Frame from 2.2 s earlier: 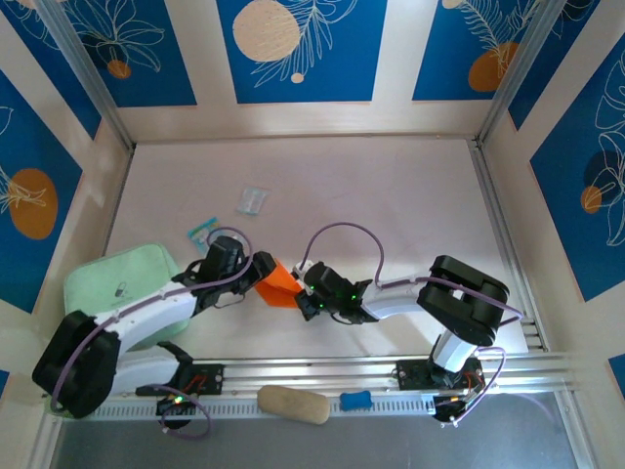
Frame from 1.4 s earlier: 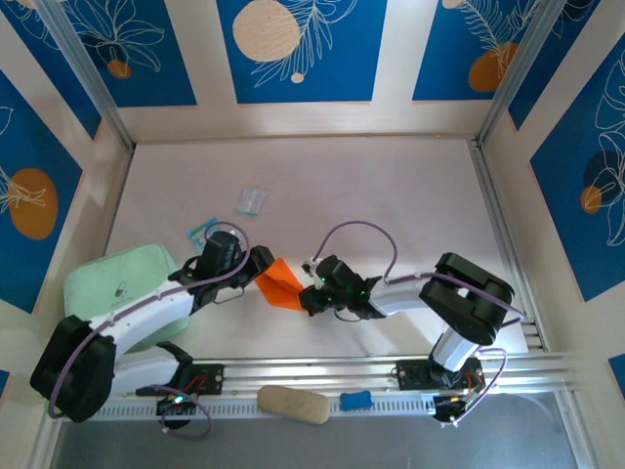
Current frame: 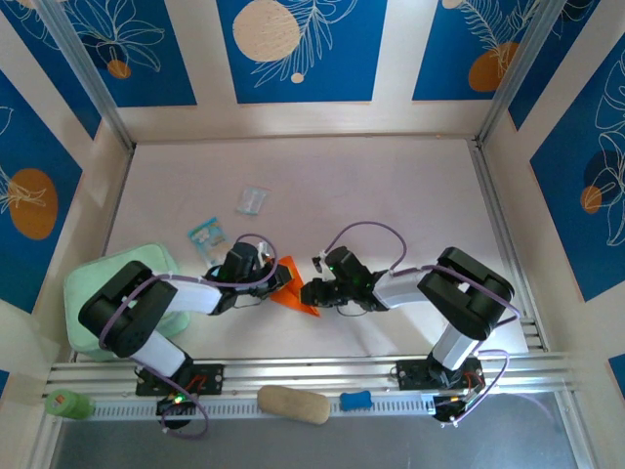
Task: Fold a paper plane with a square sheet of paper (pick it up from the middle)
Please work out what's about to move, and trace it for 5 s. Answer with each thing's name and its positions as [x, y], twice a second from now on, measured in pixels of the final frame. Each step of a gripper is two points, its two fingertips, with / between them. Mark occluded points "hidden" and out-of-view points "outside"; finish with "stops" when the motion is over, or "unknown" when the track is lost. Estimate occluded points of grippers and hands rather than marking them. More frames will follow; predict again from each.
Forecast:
robot's right gripper: [301, 296]/[305, 296] [303, 298]/[303, 298] [303, 298]/[303, 298] [303, 298]/[303, 298] [308, 304]/[308, 304] [309, 308]/[311, 308] [312, 311]/[314, 311] [317, 315]/[318, 315] [318, 306]/[322, 306] [298, 300]/[299, 300] [304, 311]/[305, 311]

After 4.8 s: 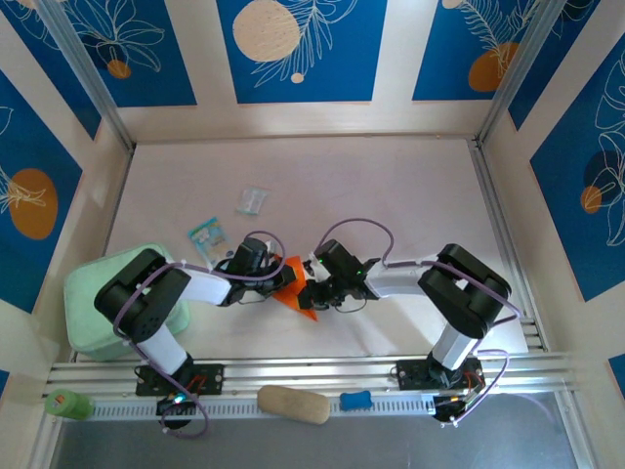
robot's left gripper: [295, 277]/[295, 277] [295, 278]/[295, 278] [294, 278]/[294, 278] [294, 278]/[294, 278] [294, 278]/[294, 278] [295, 280]/[295, 280] [298, 279]/[298, 279] [297, 278]/[297, 278] [290, 276]/[290, 276] [286, 275]/[286, 275] [280, 270]/[280, 270]
robot's right gripper: [300, 306]/[300, 306] [308, 313]/[308, 313] [323, 323]/[324, 323] [298, 293]/[299, 293] [301, 301]/[302, 301] stops

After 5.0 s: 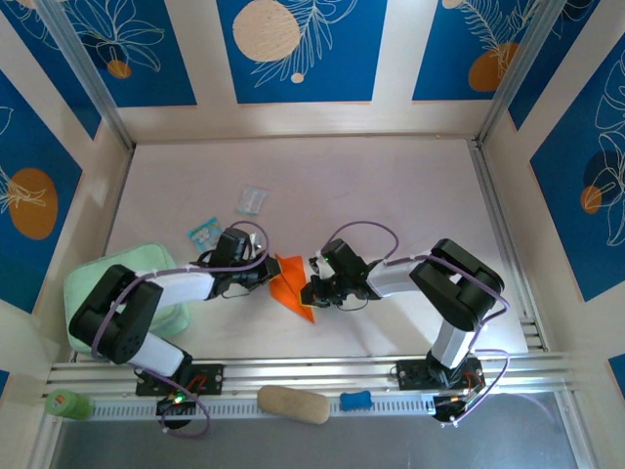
robot's left gripper: [280, 270]/[280, 270] [289, 276]/[289, 276] [298, 284]/[298, 284] [293, 271]/[293, 271] [283, 253]/[283, 253] [279, 250]/[279, 250] [284, 245]/[284, 245] [297, 267]/[297, 267] stops
robot's right gripper: [302, 302]/[302, 302] [302, 302]/[302, 302] [302, 302]/[302, 302] [302, 303]/[302, 303] [302, 303]/[302, 303] [303, 303]/[303, 303] [310, 302]/[310, 302] [313, 301]/[313, 301] [312, 303]/[312, 303] [321, 309]/[321, 309] [322, 306]/[323, 306]

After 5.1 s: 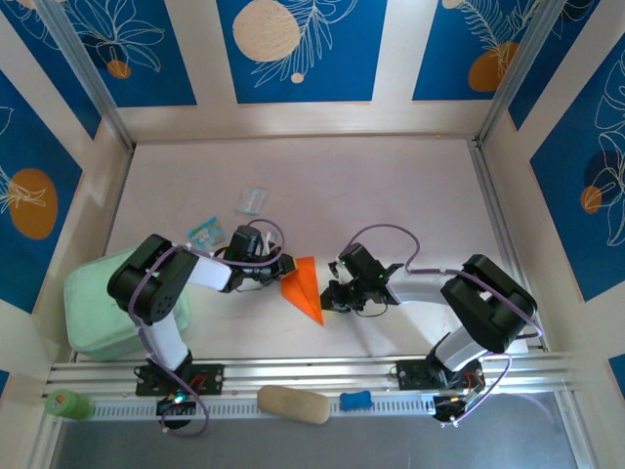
orange folded paper: [303, 286] [303, 286] [302, 286] [302, 286] [301, 286] [300, 285] [298, 284] [319, 264] [336, 256] [363, 256] [378, 258]
robot's left gripper: [296, 267]/[296, 267] [296, 267]/[296, 267] [296, 267]/[296, 267] [295, 267]/[295, 267] [294, 267]/[294, 267] [294, 267]/[294, 267] [290, 267]/[291, 266] [266, 250]/[273, 248] [237, 257]/[252, 255] [232, 267]/[251, 264] [233, 271]/[260, 267]
robot's right gripper: [322, 306]/[323, 306] [322, 306]/[323, 306] [320, 305]/[323, 305] [321, 321]/[327, 323] [315, 316]/[321, 318] [314, 305]/[319, 307] [315, 304]/[315, 304] [333, 288]/[333, 288] [347, 281]/[347, 281] [367, 281]/[367, 281] [383, 287]/[383, 287]

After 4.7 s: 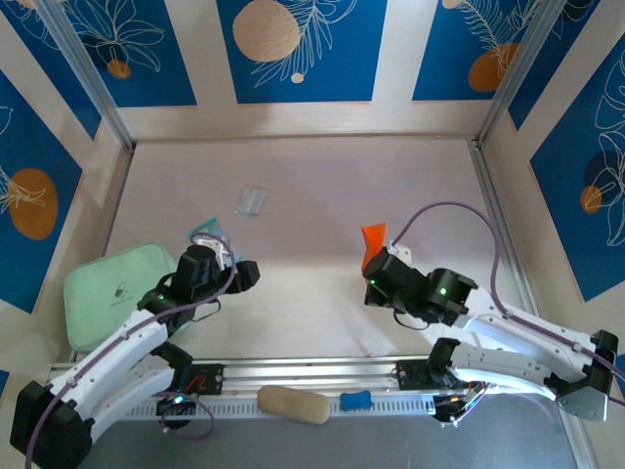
orange folded paper: [374, 256] [381, 260] [374, 254] [318, 272] [312, 275] [312, 275] [313, 282] [313, 285] [313, 285] [309, 288] [307, 288]
robot's left gripper: [234, 271]/[255, 267] [229, 264]/[259, 259] [203, 267]/[235, 259] [172, 268]/[205, 255] [224, 263]/[241, 260] [242, 273]/[252, 270] [252, 274]/[261, 271] [281, 275]/[284, 274] [311, 266]/[312, 266] [302, 276]/[302, 276] [303, 275]/[303, 275]
robot's right gripper: [377, 285]/[377, 285] [383, 288]/[383, 288] [383, 281]/[383, 281] [322, 294]/[329, 290] [328, 285]/[331, 285] [319, 288]/[321, 289] [313, 299]/[314, 301] [320, 279]/[323, 281] [327, 281]/[332, 284] [329, 283]/[338, 287] [322, 285]/[330, 289]

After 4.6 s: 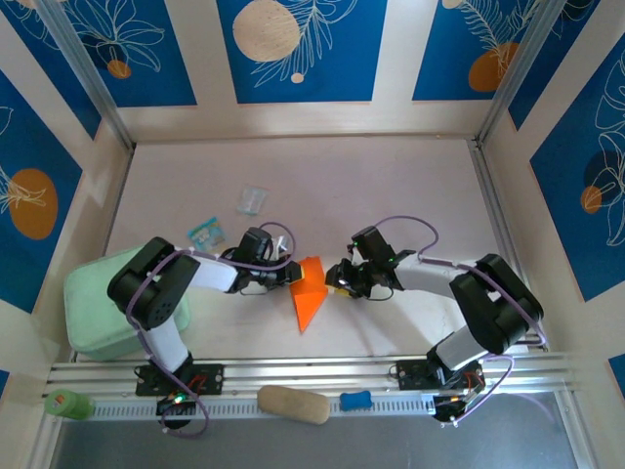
orange folded paper: [308, 289] [307, 288] [307, 287] [307, 286] [309, 292] [305, 295] [305, 295] [307, 294] [312, 292] [321, 285] [324, 288]
robot's right gripper: [328, 284]/[337, 289] [320, 283]/[328, 288] [315, 274]/[322, 278] [312, 270]/[317, 272] [324, 282]/[324, 282] [321, 288]/[322, 288] [312, 283]/[317, 286] [313, 276]/[317, 279] [319, 278]/[319, 278] [338, 276]/[338, 276] [339, 282]/[339, 282]

